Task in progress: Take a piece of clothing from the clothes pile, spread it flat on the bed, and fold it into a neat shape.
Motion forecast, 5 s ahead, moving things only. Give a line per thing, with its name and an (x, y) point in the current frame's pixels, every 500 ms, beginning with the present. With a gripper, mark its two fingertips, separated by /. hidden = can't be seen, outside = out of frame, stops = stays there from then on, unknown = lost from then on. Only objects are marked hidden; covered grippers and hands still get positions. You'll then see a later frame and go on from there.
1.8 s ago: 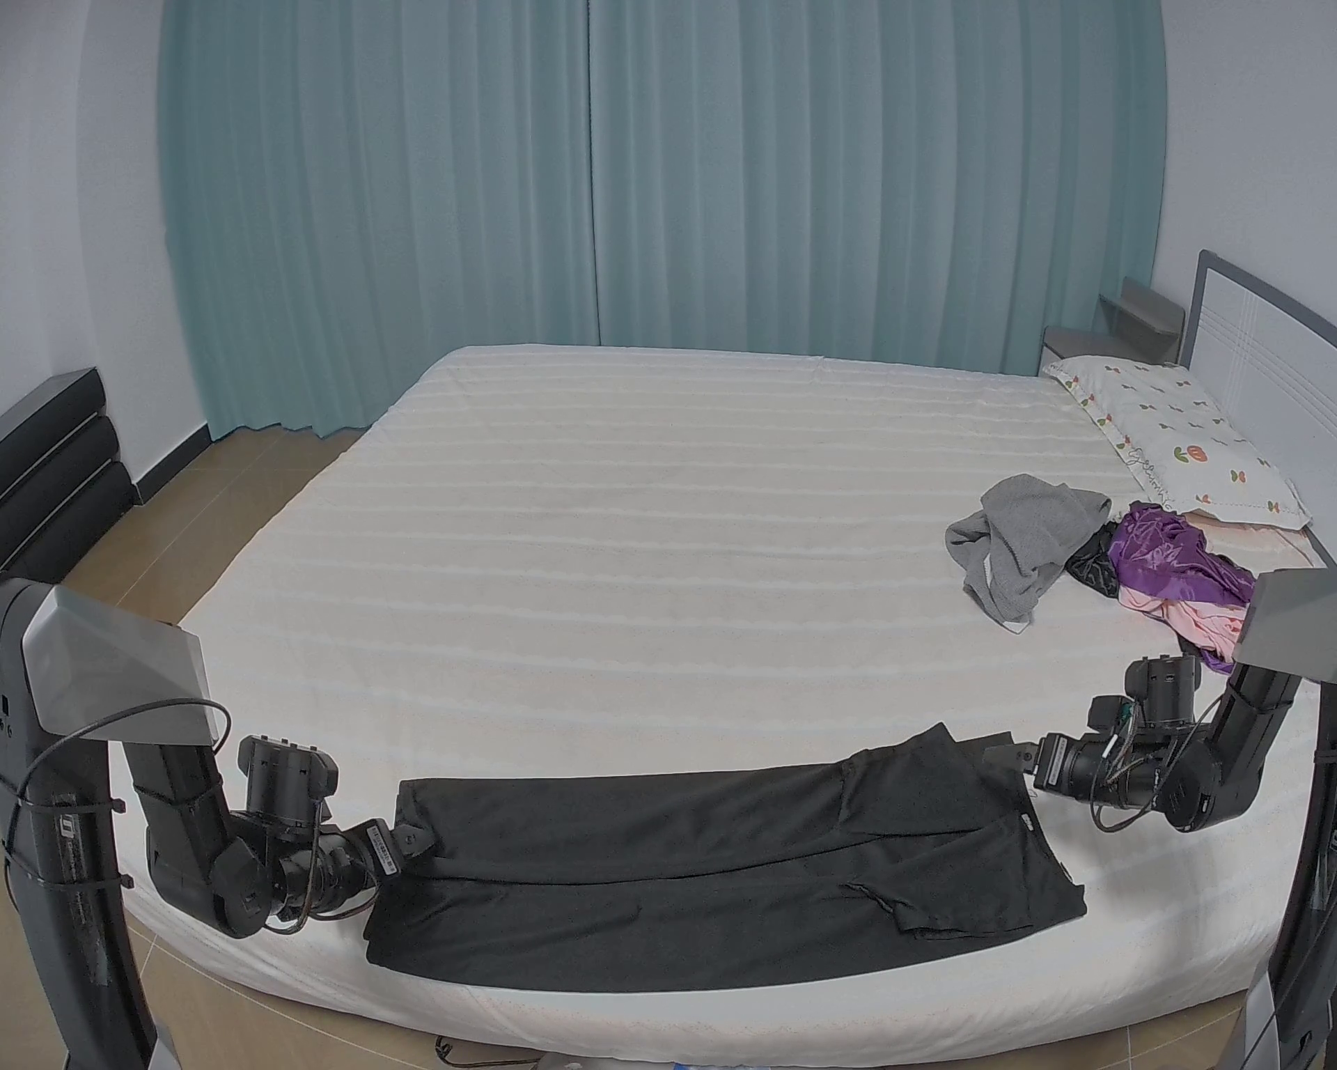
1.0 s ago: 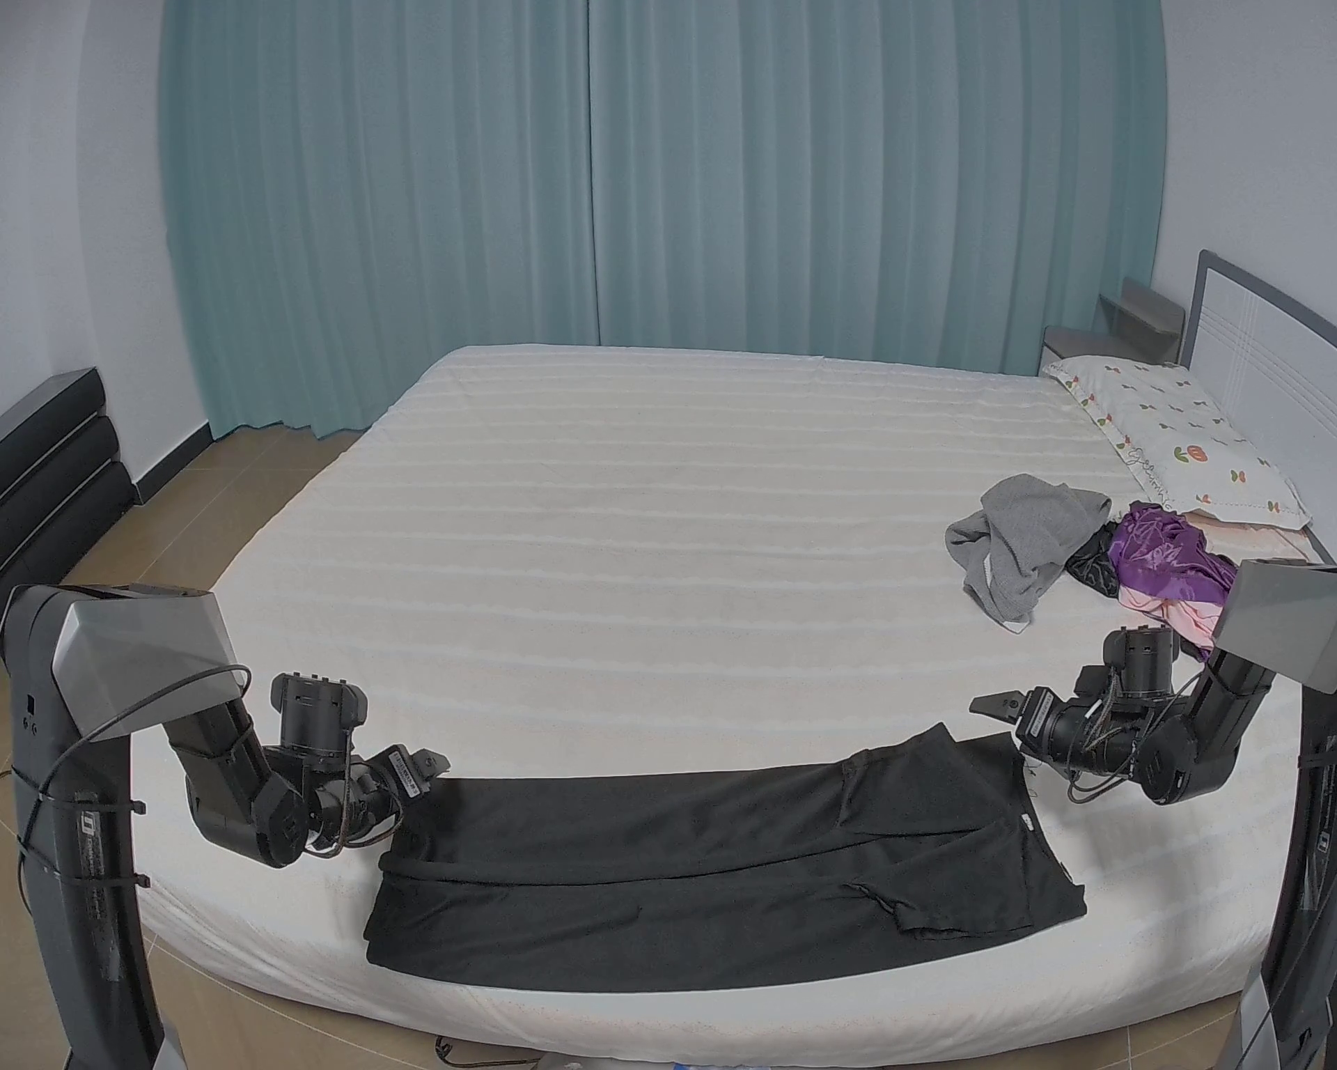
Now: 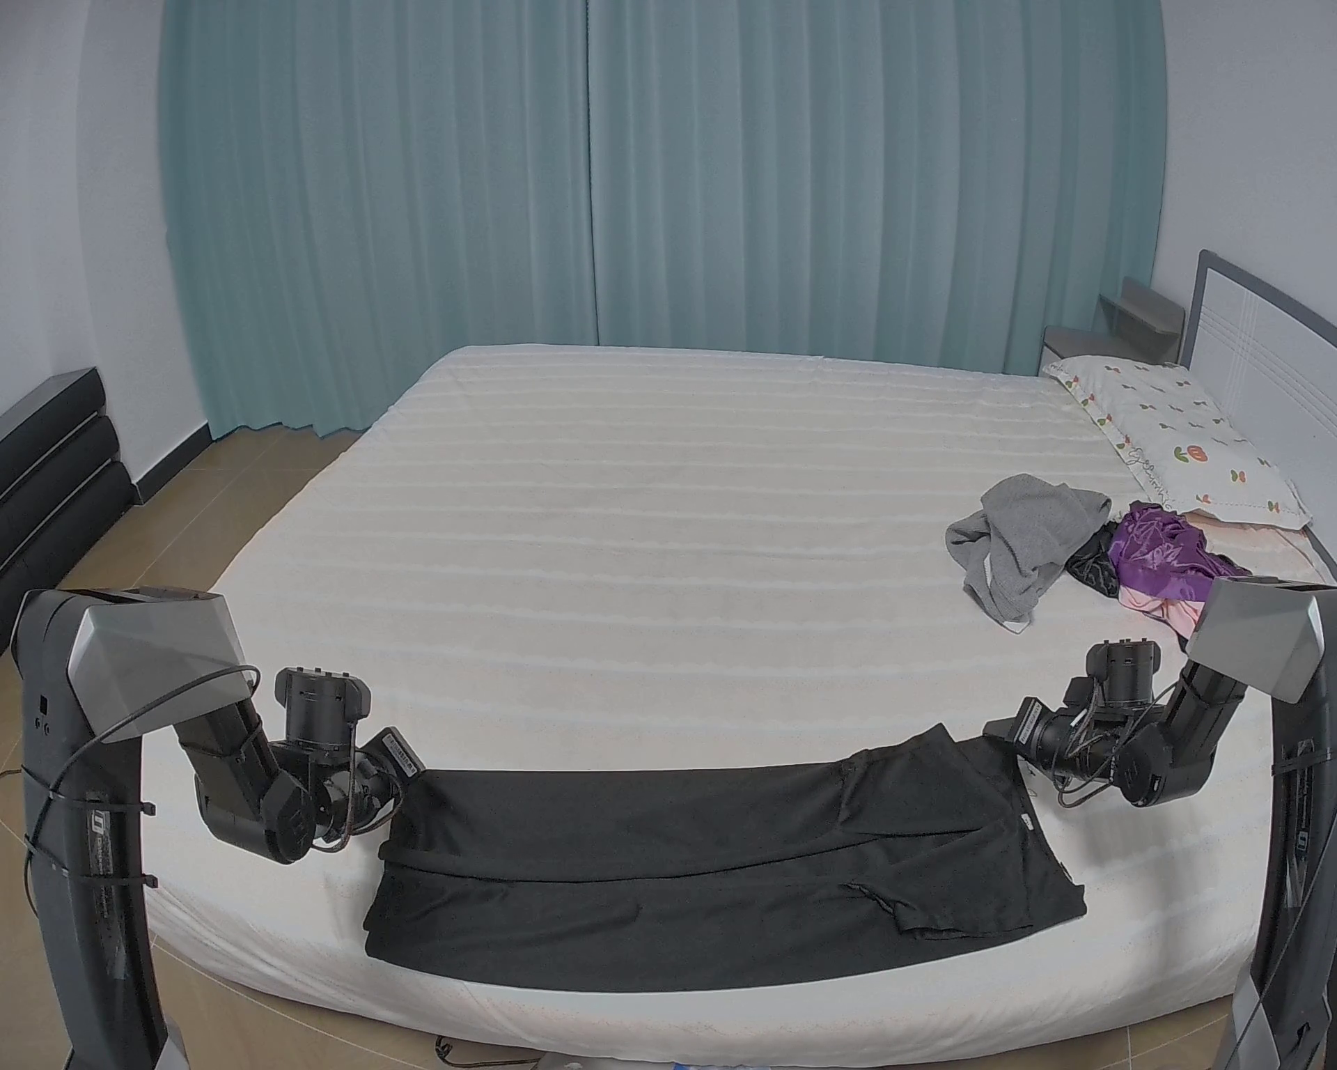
black trousers: (733, 865) (733, 856) (733, 852) (733, 853) (733, 831) (733, 799) stops
robot's left gripper: (397, 771)/(401, 768) (401, 752)/(405, 749) (408, 736)/(411, 733) (372, 781)/(427, 723) (355, 854)/(410, 791) (359, 868)/(420, 809) (369, 845)/(436, 797) (387, 840)/(391, 838) stops
robot's right gripper: (987, 729)/(1005, 743) (1015, 728)/(1018, 730) (1022, 727)/(1026, 730) (1009, 705)/(1053, 754) (1033, 755)/(1074, 807) (1035, 790)/(1074, 841) (1020, 807)/(1060, 857) (1007, 821)/(1052, 869) (1002, 823)/(1048, 871) (989, 826)/(1028, 861) (1012, 843)/(1015, 846)

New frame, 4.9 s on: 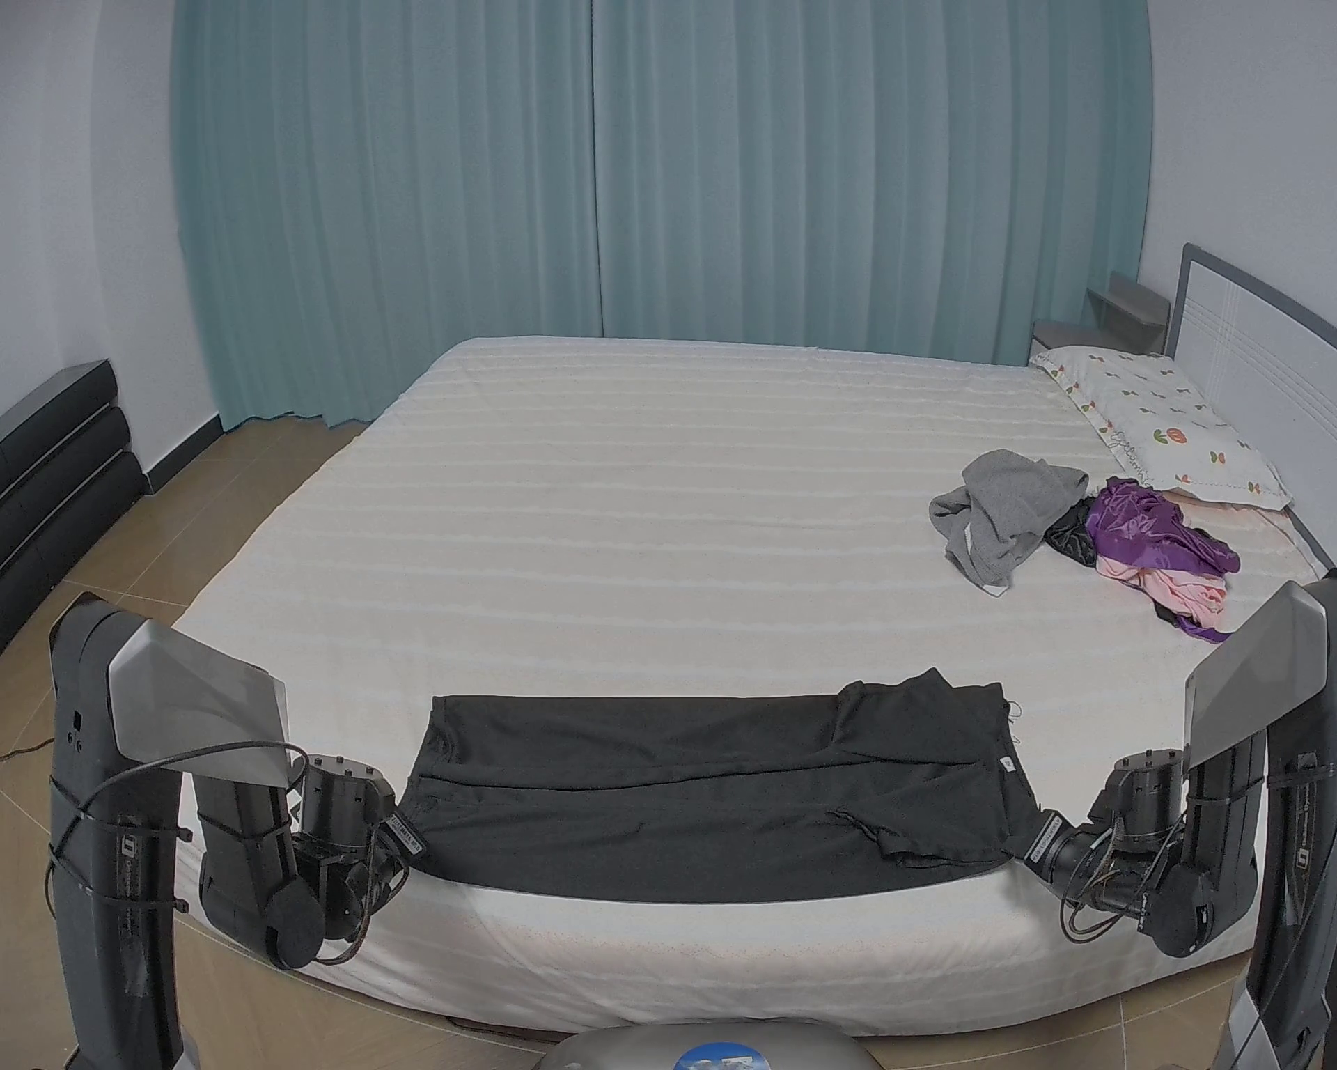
black trousers: (731, 790) (728, 795) (725, 800) (725, 800) (725, 807) (725, 828) (725, 842) stops
robot's left gripper: (384, 836)/(387, 833) (371, 836)/(375, 833) (373, 856)/(383, 849) (341, 857)/(405, 803) (336, 829)/(393, 767) (344, 837)/(402, 776) (364, 847)/(437, 811) (403, 855)/(418, 849) (384, 825)/(388, 822) (372, 832)/(441, 798) (396, 847)/(439, 832)
robot's right gripper: (1008, 845)/(1011, 847) (1022, 853)/(1025, 856) (1011, 874)/(1026, 886) (1026, 802)/(1075, 849) (1052, 761)/(1095, 812) (1035, 783)/(1076, 834) (1027, 793)/(1069, 843) (1019, 804)/(1065, 848) (1006, 793)/(1053, 830) (991, 787)/(1038, 822) (991, 805)/(1039, 837)

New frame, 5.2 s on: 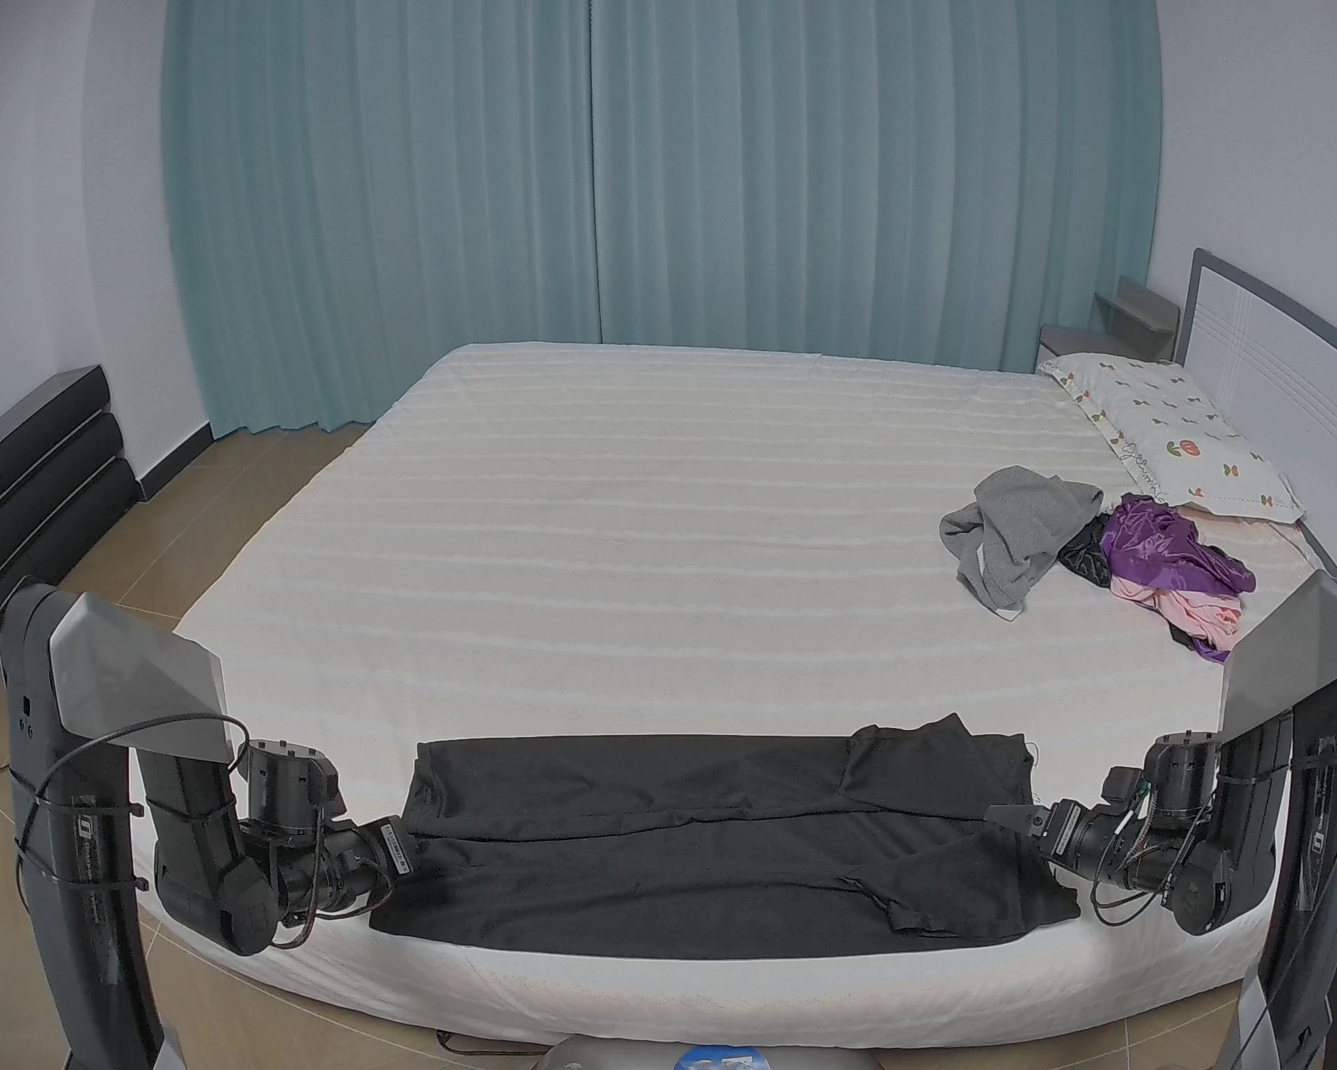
robot's left gripper: (409, 844)/(413, 843) (401, 837)/(405, 835) (402, 838)/(406, 836) (402, 839)/(406, 837) (400, 828)/(404, 826) (393, 823)/(396, 820) (386, 814)/(390, 811) (388, 807)/(392, 805) (394, 806)/(397, 804) (372, 827)/(427, 791) (345, 805)/(403, 752)
robot's right gripper: (991, 813)/(1041, 841) (984, 820)/(1034, 844) (974, 821)/(1024, 838) (977, 826)/(1016, 836) (1014, 824)/(1017, 825) (1024, 814)/(1026, 815) (1018, 805)/(1021, 806) (1015, 787)/(1017, 789) (1010, 793)/(1013, 794) (980, 793)/(1025, 814) (1008, 752)/(1043, 798)

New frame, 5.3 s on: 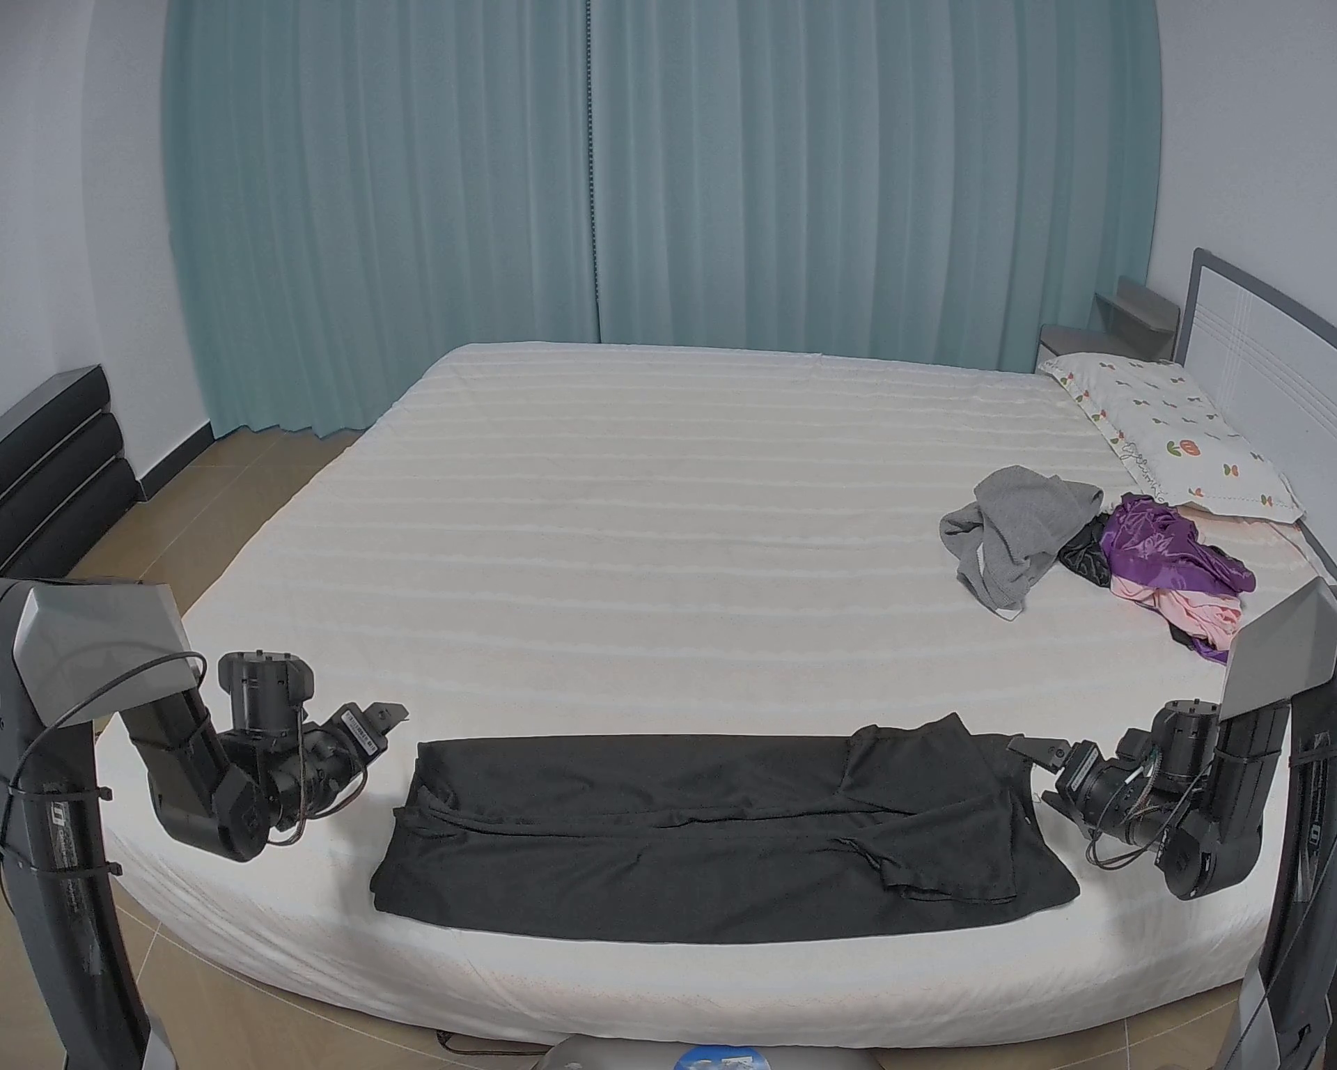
robot's left gripper: (345, 766)/(403, 713) (384, 758)/(451, 722) (424, 743)/(427, 741) (417, 731)/(420, 728) (416, 732)/(419, 730) (414, 730)/(418, 727) (409, 726)/(413, 724) (408, 714)/(412, 712) (388, 735)/(437, 695) (376, 756)/(431, 702) (374, 770)/(432, 719)
robot's right gripper: (1015, 745)/(1046, 795) (1011, 752)/(1044, 801) (1008, 751)/(1043, 798) (1002, 710)/(1041, 754) (991, 724)/(1026, 752) (1016, 716)/(1019, 718) (1027, 718)/(1029, 720) (1023, 719)/(1026, 721) (999, 707)/(1040, 743) (1015, 711)/(1051, 760) (1027, 728)/(1057, 785)

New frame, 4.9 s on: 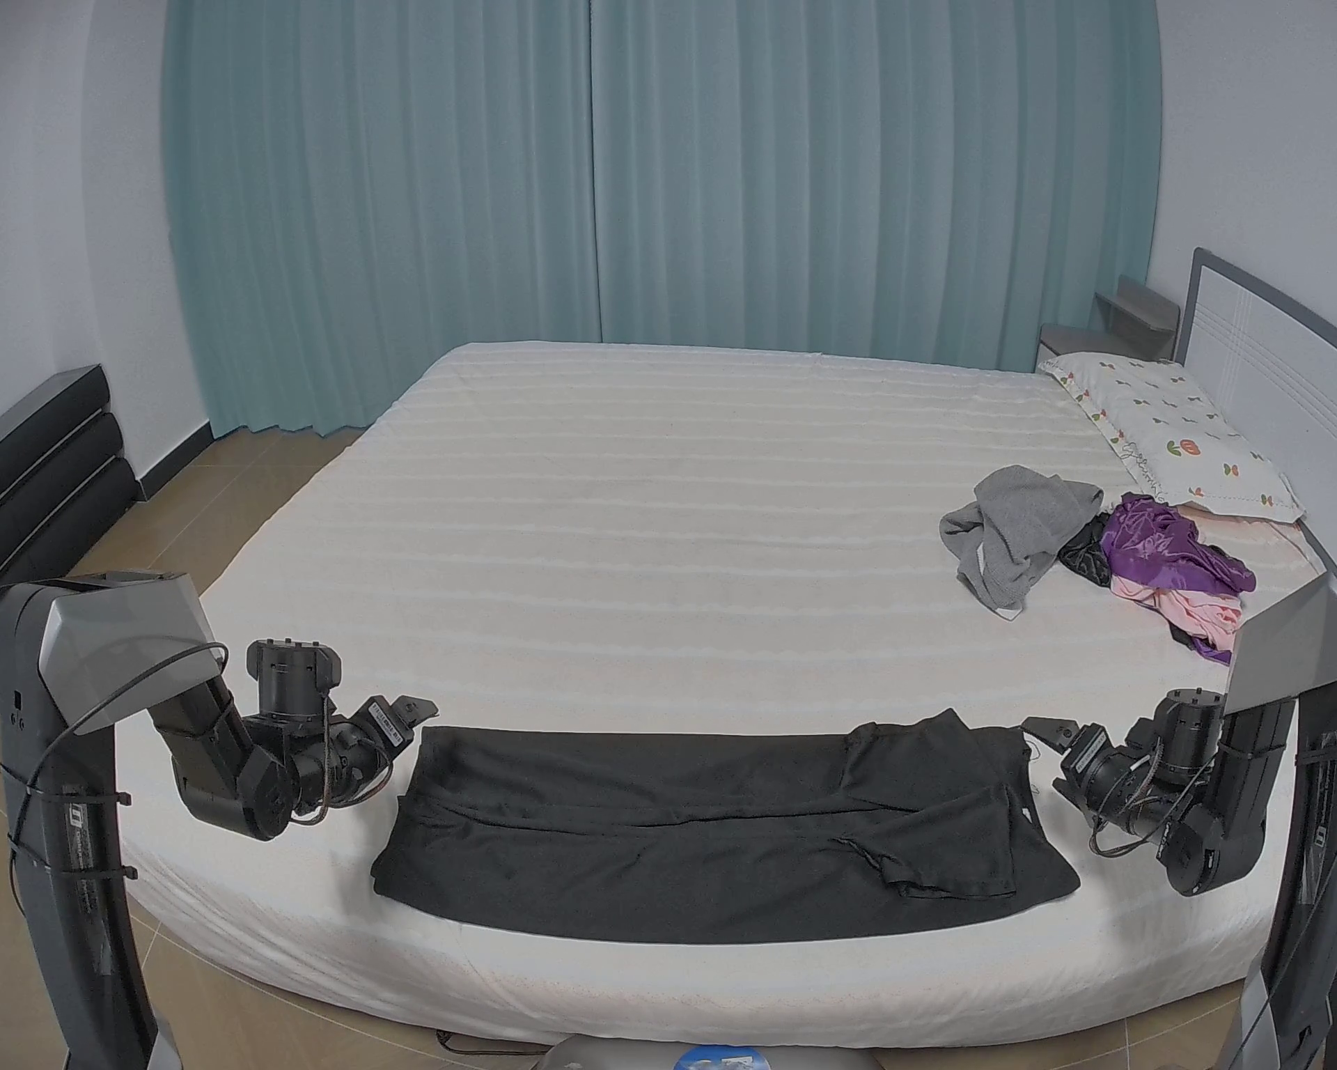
black trousers: (727, 828) (727, 814) (727, 805) (727, 798) (727, 797) (727, 795) (728, 786) (725, 770) (696, 773) (637, 777) (576, 783)
robot's left gripper: (376, 766)/(433, 712) (371, 768)/(431, 717) (384, 765)/(450, 727) (410, 769)/(478, 735) (441, 765)/(454, 760) (442, 762)/(447, 759) (443, 743)/(449, 740) (450, 729)/(455, 726) (458, 711)/(463, 707) (470, 696)/(476, 692) (506, 692)/(512, 689)

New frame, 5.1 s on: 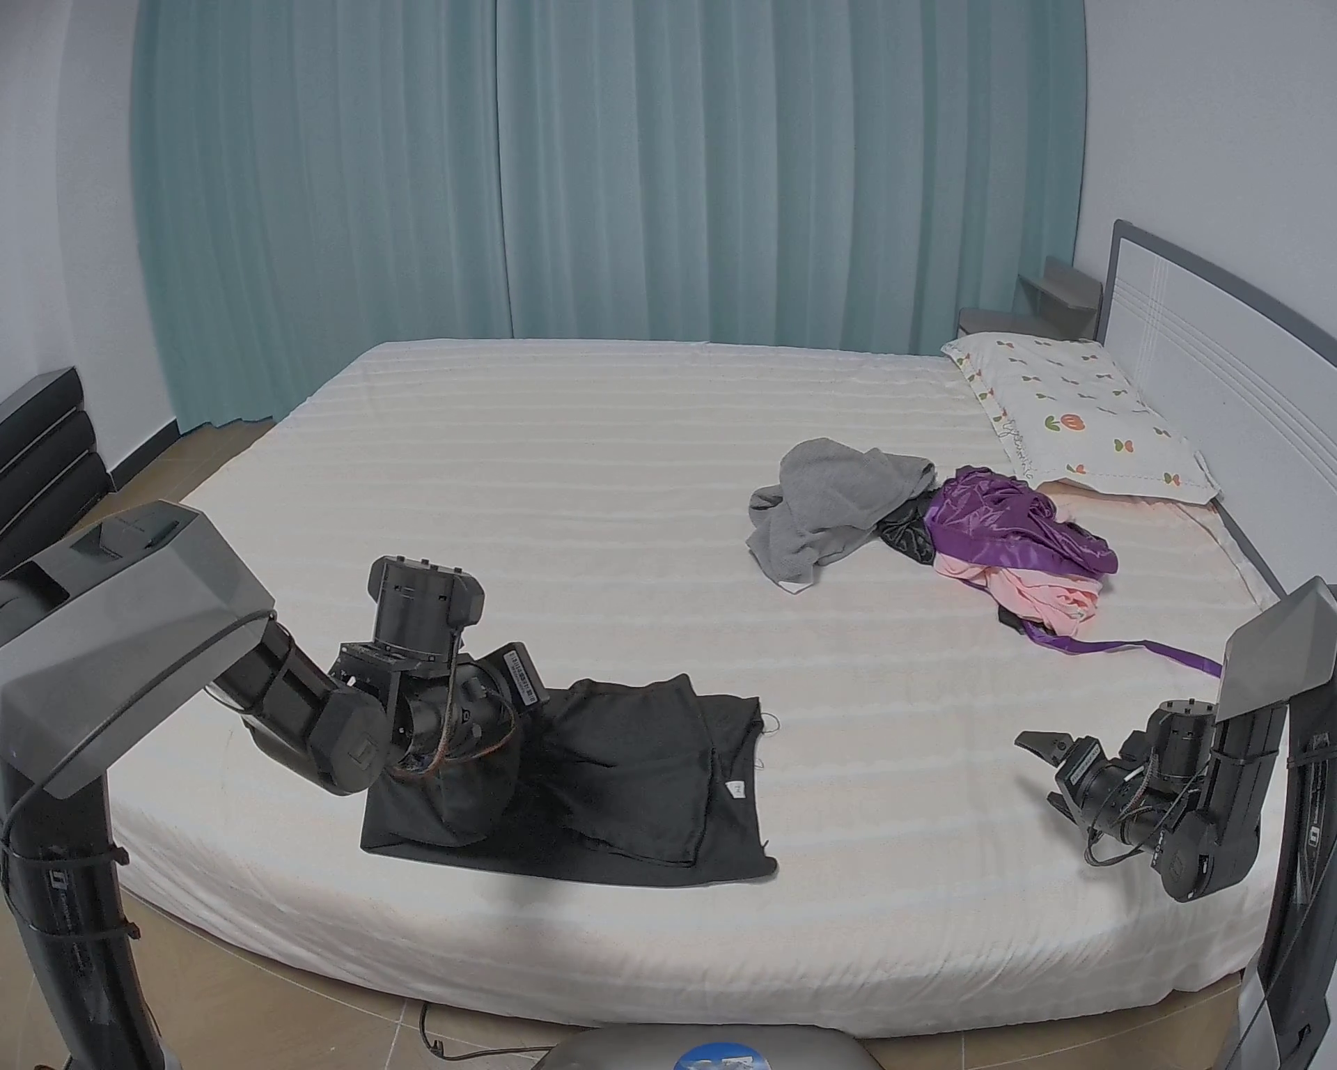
black trousers: (564, 784) (522, 784) (518, 796) (518, 796) (560, 795) (602, 794) (702, 793) (770, 796) (790, 799) stops
robot's left gripper: (519, 691)/(526, 688) (564, 679)/(572, 676) (542, 718)/(632, 680) (479, 741)/(555, 680) (430, 772)/(479, 693) (419, 781)/(464, 702) (422, 780)/(467, 703) (425, 783)/(472, 707) stops
robot's right gripper: (1021, 740)/(1052, 797) (1021, 741)/(1052, 797) (1021, 741)/(1052, 797) (1021, 741)/(1052, 797) (1020, 741)/(1051, 797) (974, 752)/(1015, 802) (873, 781)/(941, 805) (815, 777)/(900, 782) (826, 792)/(918, 786) (896, 825)/(988, 817) (949, 804)/(1030, 809)

